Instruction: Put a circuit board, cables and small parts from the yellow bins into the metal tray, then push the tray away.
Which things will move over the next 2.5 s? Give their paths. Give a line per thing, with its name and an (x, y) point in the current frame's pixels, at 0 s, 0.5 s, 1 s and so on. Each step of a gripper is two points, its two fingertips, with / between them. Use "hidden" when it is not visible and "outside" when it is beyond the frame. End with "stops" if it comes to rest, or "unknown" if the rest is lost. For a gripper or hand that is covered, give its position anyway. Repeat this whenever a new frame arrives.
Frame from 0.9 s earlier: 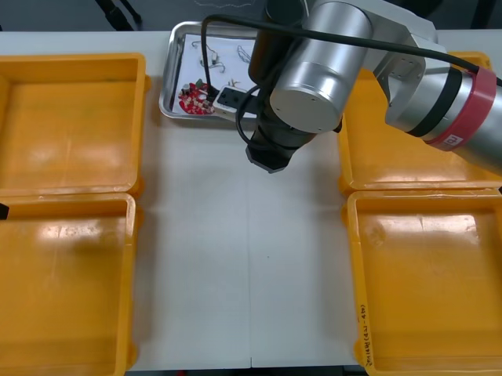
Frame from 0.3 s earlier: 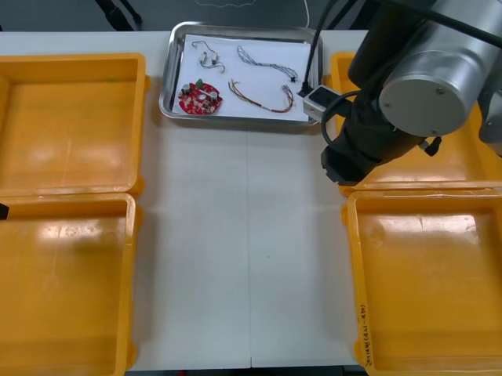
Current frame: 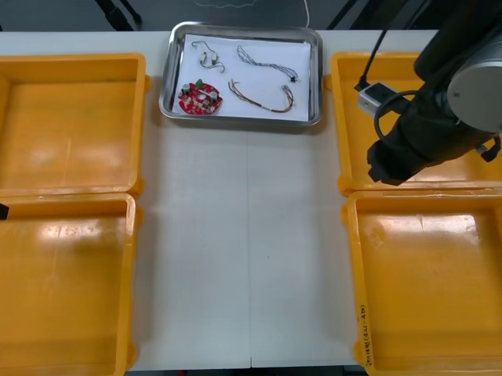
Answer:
robot's right gripper: (369, 179)/(391, 164) (421, 197)/(446, 188) (448, 216)/(475, 211) (464, 204)/(492, 201) (466, 209)/(495, 206) (467, 211)/(496, 208)

